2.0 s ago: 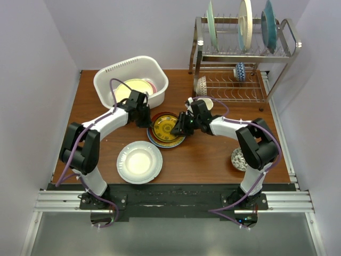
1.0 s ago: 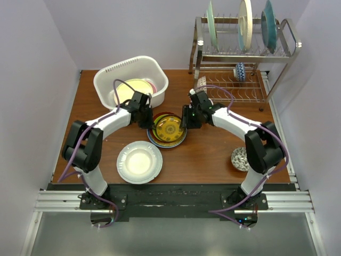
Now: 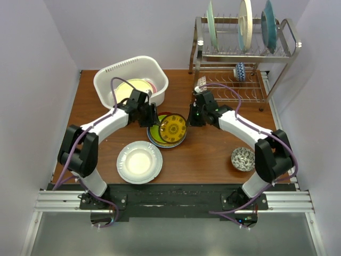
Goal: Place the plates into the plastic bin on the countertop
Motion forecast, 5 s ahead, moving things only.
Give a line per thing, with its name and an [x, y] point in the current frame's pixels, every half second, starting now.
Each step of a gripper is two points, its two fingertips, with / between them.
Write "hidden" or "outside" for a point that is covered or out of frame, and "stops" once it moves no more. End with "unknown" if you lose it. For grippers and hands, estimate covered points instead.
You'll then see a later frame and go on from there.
yellow patterned plate: [173, 129] [175, 123] [178, 120] [179, 120] [177, 117] [172, 101] [160, 85] [145, 80] [137, 82] [134, 86] [134, 89]
robot's left gripper: [153, 125]/[160, 124] [159, 124]/[165, 124] [164, 126]/[169, 125] [169, 125]/[169, 125] [166, 122]/[166, 122] [161, 105]/[161, 105] [149, 89]/[149, 89] [133, 86]/[133, 86] [128, 89]/[128, 89] [124, 95]/[124, 95] [125, 95]/[126, 94]
robot's right gripper: [187, 124]/[187, 124] [189, 120]/[189, 120] [195, 117]/[195, 117] [195, 120]/[198, 121] [192, 129]/[206, 132] [198, 160]/[212, 160] [196, 163]/[210, 163] stops

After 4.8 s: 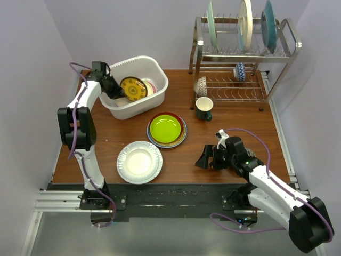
robot's left gripper: [125, 96]/[126, 95] [121, 95]/[129, 89] [119, 82]/[129, 73] [141, 92]/[152, 87] [146, 122]/[158, 118] [147, 134]/[159, 130] [146, 136]/[158, 133] [146, 136]/[158, 133] [150, 133]/[159, 130] [152, 131]/[157, 129] [151, 126]/[159, 123]
robot's right gripper: [196, 164]/[209, 164] [196, 164]/[209, 164] [195, 161]/[208, 161] [189, 144]/[202, 144] [182, 129]/[191, 130] [177, 125]/[184, 126] [173, 127]/[179, 128] [172, 129]/[177, 129] stops

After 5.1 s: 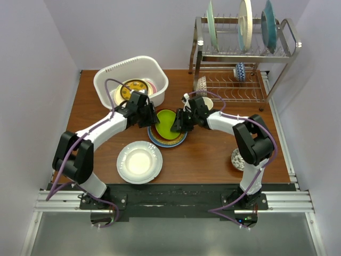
lime green plate: [168, 125] [167, 125] [168, 125] [168, 125] [169, 125] [169, 121] [167, 109] [150, 90] [144, 87] [138, 85] [135, 86]
robot's left gripper: [151, 124]/[159, 122] [146, 123]/[156, 120] [152, 123]/[161, 120] [158, 125]/[158, 125] [157, 127]/[157, 127] [158, 121]/[158, 121] [156, 111]/[156, 111] [137, 93]/[137, 93] [128, 88]/[128, 88] [123, 86]/[123, 86] [123, 89]/[123, 89]
robot's right gripper: [171, 130]/[177, 130] [171, 130]/[177, 131] [171, 130]/[177, 131] [172, 130]/[177, 131] [170, 130]/[183, 130] [182, 138]/[196, 136] [193, 165]/[206, 163] stops

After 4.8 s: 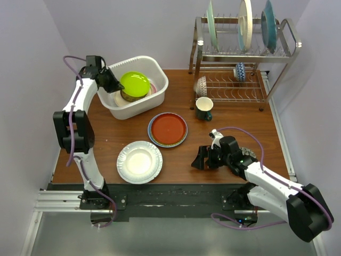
robot's left gripper: [123, 88]/[123, 88] [124, 92]/[124, 92] [118, 95]/[126, 88] [107, 78]/[121, 69] [129, 112]/[143, 107] [142, 134]/[154, 130] [148, 133]/[156, 130] [152, 130]/[157, 128] [149, 129]/[157, 127] [151, 130]/[156, 129] [154, 131]/[156, 130]
robot's right gripper: [192, 165]/[205, 162] [192, 165]/[205, 162] [192, 165]/[205, 162] [191, 164]/[204, 162] [188, 157]/[202, 155] [181, 141]/[193, 142] stops

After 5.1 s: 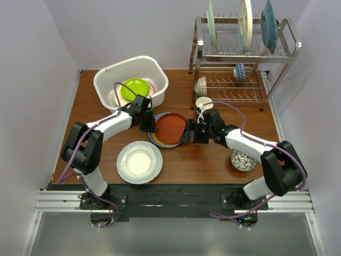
red scalloped plate: [171, 129] [172, 129] [173, 129] [178, 128] [175, 130] [173, 124] [169, 113] [156, 102] [143, 92] [141, 82] [136, 82]
robot's left gripper: [154, 131]/[157, 130] [155, 130]/[160, 129] [156, 129]/[160, 129] [162, 127]/[162, 127] [159, 128]/[159, 128] [156, 121]/[156, 121] [151, 110]/[151, 110] [135, 102]/[135, 102] [126, 95]/[126, 95] [124, 85]/[124, 85] [120, 86]/[120, 86]
robot's right gripper: [180, 140]/[192, 141] [180, 140]/[192, 141] [180, 140]/[192, 142] [180, 140]/[193, 142] [180, 140]/[193, 141] [181, 141]/[194, 142] [182, 141]/[195, 142] [182, 141]/[196, 143] [182, 143]/[196, 144] [182, 144]/[196, 146] [182, 145]/[196, 147]

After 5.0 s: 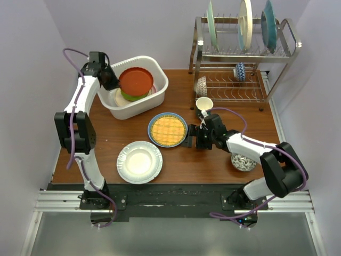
red scalloped plate: [136, 82] [134, 85] [133, 88] stops
robot's left gripper: [120, 86]/[120, 86] [118, 88]/[118, 88] [112, 92]/[123, 85] [110, 81]/[123, 74] [127, 107]/[140, 103] [144, 128]/[157, 126] [150, 134]/[162, 132] [151, 131]/[163, 129] [149, 131]/[161, 130] [148, 130]/[161, 129] [153, 129]/[160, 129]
robot's right gripper: [182, 145]/[196, 147] [182, 145]/[196, 147] [182, 145]/[196, 147] [182, 145]/[196, 147] [182, 144]/[195, 146] [177, 133]/[190, 135] [174, 133]/[186, 136] [173, 131]/[185, 134] [172, 126]/[183, 129] [170, 130]/[180, 133] [170, 131]/[180, 133]

